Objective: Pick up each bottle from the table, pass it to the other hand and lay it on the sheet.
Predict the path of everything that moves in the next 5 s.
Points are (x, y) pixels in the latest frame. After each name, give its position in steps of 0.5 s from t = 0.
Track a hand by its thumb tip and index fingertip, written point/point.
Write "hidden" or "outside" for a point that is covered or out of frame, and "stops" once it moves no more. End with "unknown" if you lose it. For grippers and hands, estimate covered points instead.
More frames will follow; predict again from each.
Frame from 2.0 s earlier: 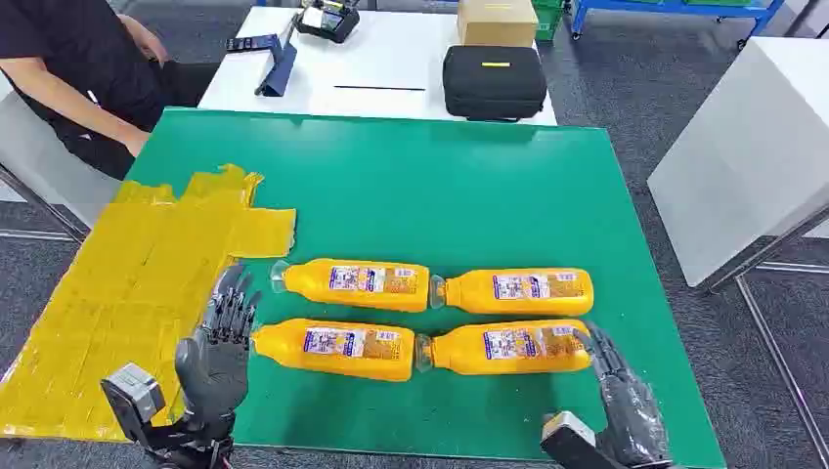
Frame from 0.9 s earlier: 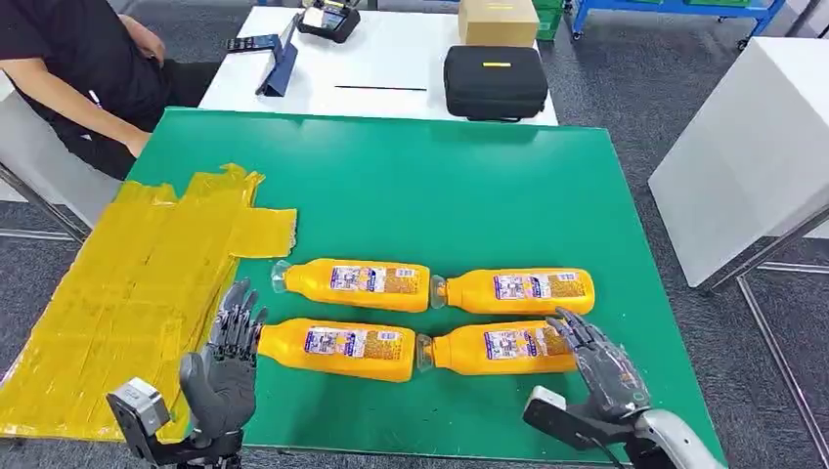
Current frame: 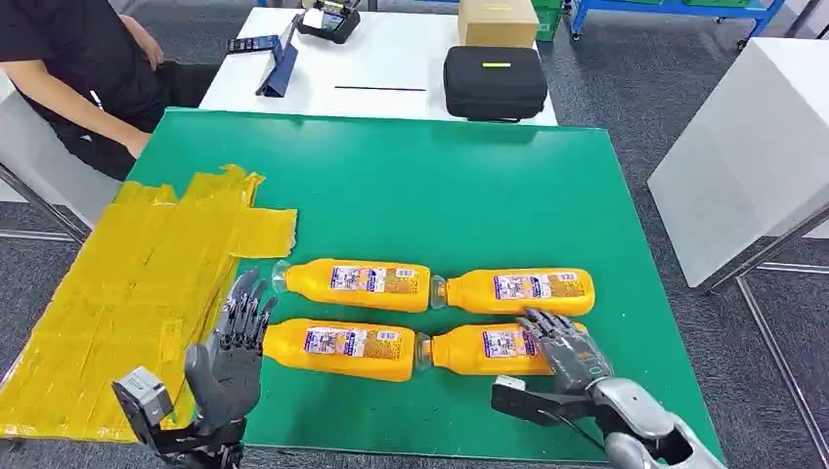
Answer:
orange detergent bottle: (508, 347) (504, 365) (512, 371) (540, 361) (553, 322) (446, 282) (380, 276) (320, 281) (277, 281) (246, 297) (235, 304)
left robot hand: (196, 347)/(228, 295) (207, 337)/(240, 286) (217, 339)/(235, 290) (235, 350)/(221, 298) (254, 354)/(219, 297) (272, 351)/(241, 285) (269, 351)/(237, 285) (278, 349)/(249, 276) (278, 316)/(238, 240) (271, 302)/(240, 233) (264, 301)/(241, 255)
right robot hand: (525, 387)/(518, 320) (518, 396)/(523, 341) (526, 403)/(535, 351) (550, 404)/(569, 347) (553, 380)/(587, 312) (442, 342)/(477, 280) (387, 341)/(414, 267) (345, 347)/(365, 269) (311, 336)/(320, 263) (291, 347)/(285, 268) (280, 352)/(271, 271)
human hand on the left: (154, 136)/(150, 154) (157, 142)/(153, 160) (158, 139)/(154, 158) (158, 135)/(154, 153) outside (218, 58)/(224, 70) (218, 60)/(224, 70) (203, 79)/(210, 88) (172, 108)/(173, 122) stops

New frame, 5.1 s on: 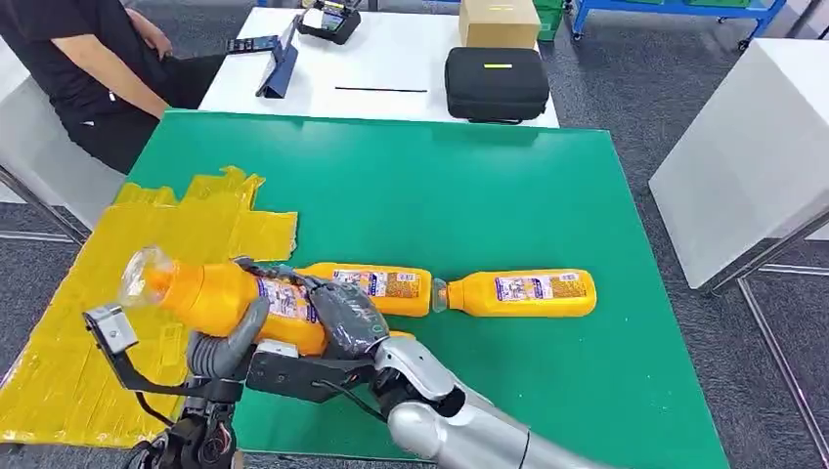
orange detergent bottle: (233, 304) (164, 280) (174, 279) (187, 300) (202, 297) (201, 307) stops
orange detergent bottle: (333, 354) (333, 354) (333, 354) (333, 354) (333, 354) (333, 354) (332, 354) (333, 348) (337, 317) (363, 266) (361, 257)
left robot hand: (263, 301)/(241, 260) (223, 276)/(166, 233) (194, 324)/(189, 242) (225, 326)/(210, 264) (232, 317)/(206, 254) (214, 279)/(184, 234) (169, 280)/(164, 216) (149, 277)/(162, 216) (140, 283)/(164, 229) (165, 292)/(176, 253) (230, 299)/(213, 259)
right robot hand: (278, 352)/(269, 271) (330, 324)/(351, 244) (350, 326)/(359, 255) (344, 358)/(352, 292) (343, 397)/(348, 324) (338, 410)/(351, 333) (331, 397)/(345, 325) (333, 387)/(349, 323) (344, 368)/(363, 306) (369, 343)/(399, 275) (365, 332)/(398, 259)
human hand on the left: (172, 109)/(174, 123) (175, 108)/(176, 122) (168, 114)/(168, 127) (189, 90)/(192, 100) (213, 62)/(218, 71) (201, 81)/(203, 99) (209, 71)/(214, 87) (207, 84)/(211, 100) (198, 56)/(207, 69) (190, 40)/(204, 51) (184, 111)/(187, 124)
human hand on the right: (150, 45)/(164, 57) (150, 48)/(168, 57) (152, 57)/(164, 66) (152, 52)/(167, 59) (153, 47)/(168, 54) (153, 48)/(168, 57) (152, 51)/(168, 58) (154, 58)/(171, 67) (166, 40)/(185, 51) (176, 11)/(196, 23) (168, 17)/(185, 27)

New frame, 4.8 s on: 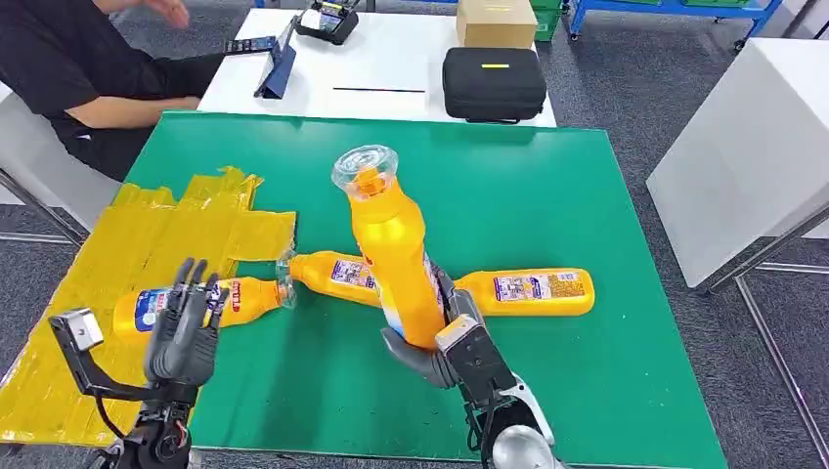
orange detergent bottle: (394, 254) (312, 262) (300, 261) (236, 281) (205, 292) (198, 277) (204, 251) (216, 228) (228, 204) (238, 168) (246, 124)
left robot hand: (196, 288)/(188, 260) (281, 315)/(251, 258) (279, 309)/(249, 250) (263, 294)/(228, 234) (252, 288)/(223, 238) (253, 276)/(218, 227) (255, 267)/(212, 212) (254, 265)/(210, 207) (253, 264)/(209, 203) (216, 261)/(198, 205) (155, 258)/(181, 212)
right robot hand: (385, 333)/(427, 263) (335, 330)/(354, 254) (324, 328)/(341, 251) (287, 338)/(284, 259) (267, 346)/(245, 262) (296, 355)/(291, 266) (332, 352)/(345, 269) (355, 341)/(370, 269) (379, 330)/(395, 269) (388, 317)/(409, 258) (387, 302)/(415, 238)
human hand on the left: (198, 98)/(203, 110) (162, 130)/(163, 145) (164, 125)/(166, 141) (165, 115)/(170, 131) (184, 63)/(196, 78) (171, 24)/(186, 37) (132, 38)/(141, 51) (95, 68)/(94, 84) (58, 98)/(48, 118) (65, 119)/(62, 137) (103, 134)/(117, 148)
human hand on the right: (168, 17)/(185, 27) outside (187, 68)/(205, 54) (196, 68)/(215, 51) (196, 50)/(216, 50) (169, 27)/(188, 41) (152, 21)/(170, 38) (149, 24)/(167, 40) (147, 27)/(165, 42) (148, 30)/(165, 44) (149, 34)/(167, 47)

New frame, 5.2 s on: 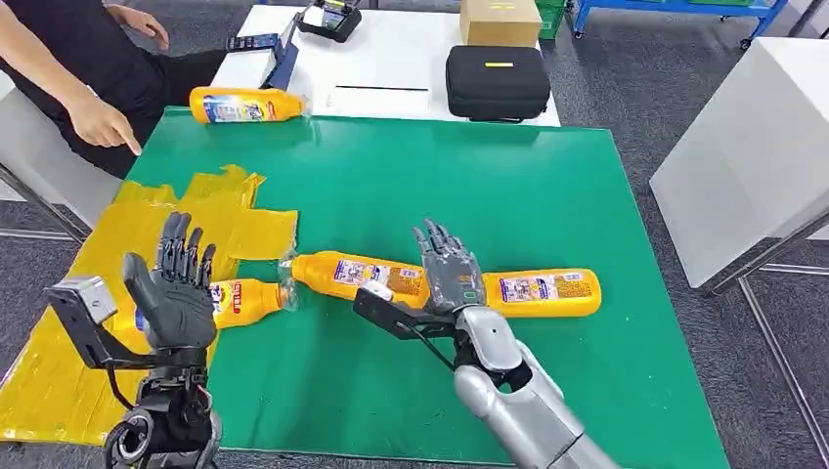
orange detergent bottle: (249, 106) (244, 125) stops
orange detergent bottle: (359, 281) (359, 281) (359, 282) (359, 285) (356, 289) (354, 261) (340, 231) (326, 201) (261, 235) (203, 267) (183, 287)
left robot hand: (131, 257)/(174, 215) (132, 255)/(178, 210) (131, 244)/(181, 196) (133, 231)/(185, 182) (144, 223)/(197, 175) (152, 233)/(196, 186) (180, 243)/(197, 201) (207, 253)/(198, 216) (230, 263)/(206, 215) (245, 273)/(209, 217) (236, 285)/(203, 236)
right robot hand: (386, 297)/(417, 231) (372, 304)/(394, 244) (372, 308)/(394, 257) (376, 312)/(398, 270) (379, 312)/(399, 273) (379, 294)/(404, 256) (371, 281)/(394, 235) (363, 268)/(385, 214) (316, 302)/(333, 234) (275, 332)/(286, 252) (263, 343)/(267, 261)
human hand on the left: (118, 140)/(139, 153) (118, 139)/(117, 165) (111, 75)/(107, 97) (104, 10)/(101, 26) outside outside outside (70, 136)/(54, 159) (122, 63)/(118, 80) (160, 3)/(168, 15) (149, 1)/(161, 9)
human hand on the right: (150, 35)/(167, 48) (150, 35)/(167, 48) (150, 42)/(168, 43) (150, 47)/(171, 41) (151, 40)/(177, 50) (153, 37)/(177, 41) (148, 30)/(169, 31) (144, 23)/(161, 22) (148, 19)/(166, 18) (149, 15)/(167, 14) (143, 15)/(159, 12)

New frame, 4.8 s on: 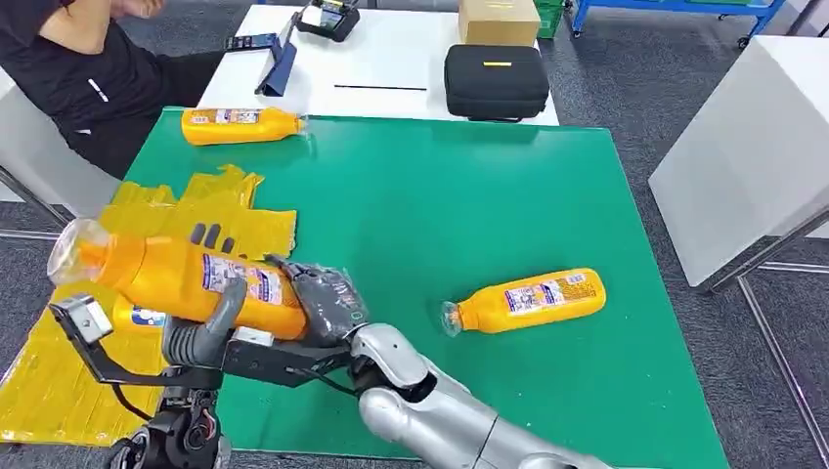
orange detergent bottle: (187, 281) (179, 295) (179, 299) (198, 297) (197, 292) (183, 289) (182, 271) (214, 227) (221, 213) (215, 231) (209, 251)
left robot hand: (238, 281)/(199, 225) (233, 291)/(207, 253) (234, 297)/(207, 257) (258, 298)/(231, 251) (225, 314)/(210, 247) (201, 321)/(189, 247) (205, 312)/(176, 248) (219, 299)/(169, 239) (174, 290)/(144, 241) (125, 308)/(145, 260) (102, 334)/(164, 279)
right robot hand: (266, 339)/(269, 257) (259, 349)/(263, 268) (259, 352)/(266, 271) (288, 336)/(312, 258) (394, 327)/(413, 245) (464, 338)/(475, 249) (471, 361)/(478, 267) (475, 358)/(486, 267) (484, 356)/(515, 268) (554, 357)/(583, 271) (642, 352)/(650, 271)
human hand on the right: (143, 13)/(161, 10) (143, 17)/(157, 16) (145, 21)/(162, 13) (146, 22)/(166, 12) (147, 24)/(167, 14) (148, 25)/(168, 16) (148, 27)/(169, 16) (149, 27)/(170, 16) (149, 27)/(170, 16) (151, 28)/(171, 17) (155, 30)/(175, 21)

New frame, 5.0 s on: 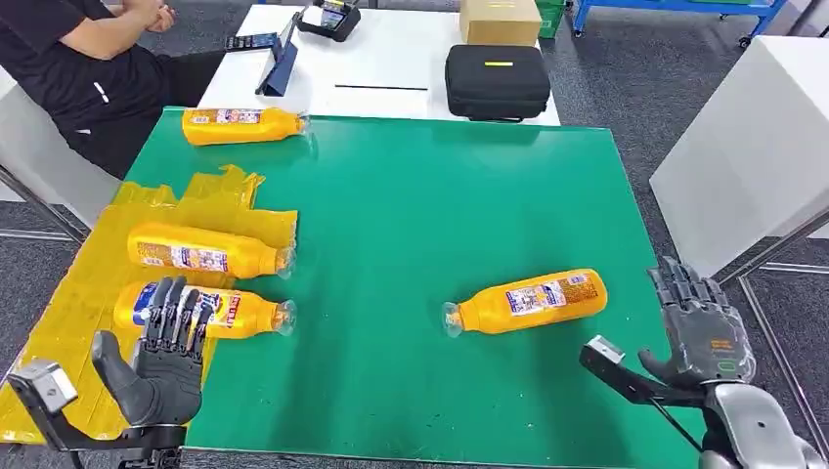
orange detergent bottle: (199, 311) (199, 311) (199, 311) (199, 311) (199, 311) (202, 312) (203, 312) (203, 312) (198, 313) (198, 311) (166, 286)
orange detergent bottle: (244, 126) (244, 126) (244, 126) (244, 126) (244, 126) (225, 105) (219, 92) (224, 94) (217, 92) stops
orange detergent bottle: (209, 251) (209, 251) (209, 251) (209, 251) (209, 251) (211, 252) (212, 253) (199, 231) (165, 120) (164, 89) (166, 88)
orange detergent bottle: (527, 302) (527, 302) (527, 302) (525, 301) (523, 301) (523, 305) (523, 307) (524, 306) (459, 314) (405, 282) (347, 275)
left robot hand: (102, 334)/(164, 279) (97, 335)/(162, 277) (87, 339)/(151, 281) (78, 337)/(144, 278) (69, 334)/(137, 276) (74, 330)/(141, 273) (76, 325)/(142, 269) (77, 319)/(143, 264) (106, 315)/(159, 263) (203, 335)/(228, 256) (276, 333)/(263, 235)
right robot hand: (642, 352)/(650, 271) (620, 347)/(616, 268) (595, 337)/(585, 263) (566, 338)/(557, 270) (538, 339)/(528, 277) (533, 335)/(527, 282) (531, 333)/(523, 280) (533, 330)/(532, 283) (458, 352)/(478, 304) (396, 330)/(433, 282) (342, 327)/(379, 275)
human hand on the left: (155, 1)/(167, 16) (161, 1)/(173, 15) (168, 0)/(187, 8) (163, 1)/(181, 9) (159, 1)/(175, 10) (192, 72)/(218, 91) (209, 110)/(237, 138) (169, 185)/(164, 218) (165, 143)/(180, 159) (173, 218)/(163, 236) (137, 257)/(114, 296)
human hand on the right: (155, 30)/(175, 21) (162, 32)/(181, 21) (167, 35)/(188, 27) (169, 36)/(190, 28) (171, 38)/(192, 29) (170, 60)/(191, 63) (176, 79)/(195, 70) (182, 85)/(201, 66) (173, 75)/(192, 65) (172, 68)/(189, 61) (172, 67)/(189, 60)

